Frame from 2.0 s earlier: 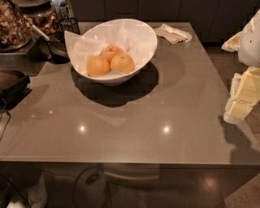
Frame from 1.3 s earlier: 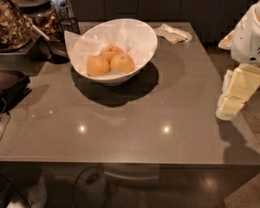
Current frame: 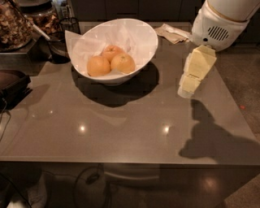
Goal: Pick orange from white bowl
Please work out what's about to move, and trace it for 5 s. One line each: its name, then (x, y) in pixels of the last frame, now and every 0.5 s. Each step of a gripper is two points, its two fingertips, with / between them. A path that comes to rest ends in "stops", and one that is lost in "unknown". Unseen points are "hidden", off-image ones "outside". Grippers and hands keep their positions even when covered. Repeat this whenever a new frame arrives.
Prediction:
robot gripper with yellow fingers: (184, 95)/(192, 38) (160, 77)/(175, 30) (151, 71)/(166, 28) (142, 67)/(159, 27) (123, 63)/(141, 28) (120, 61)/(138, 29) (114, 61)/(132, 32) (112, 61)/(130, 34) (110, 62)/(127, 38) (110, 64)/(126, 41) (111, 66)/(126, 44)

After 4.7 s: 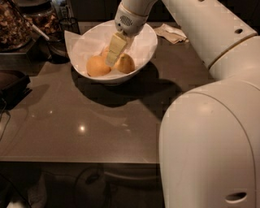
orange: (122, 64) (122, 64) (122, 64) (122, 64) (122, 64) (122, 64) (123, 64) (123, 64) (123, 63) (123, 62) (123, 58)
robot gripper with yellow fingers: (110, 65)/(125, 43) (112, 67)/(126, 45) (113, 69)/(128, 48) (115, 71)/(128, 50) (115, 72)/(128, 51) (116, 72)/(128, 52) (116, 72)/(128, 54) (117, 72)/(127, 55) (117, 70)/(127, 55) (118, 69)/(126, 54) (118, 65)/(126, 50)

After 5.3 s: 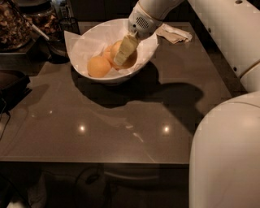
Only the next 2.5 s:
robot gripper with yellow fingers: (118, 63)/(126, 46) (118, 65)/(127, 47) (119, 63)/(127, 45) (120, 63)/(128, 42) (119, 65)/(127, 42) (117, 69)/(126, 45)

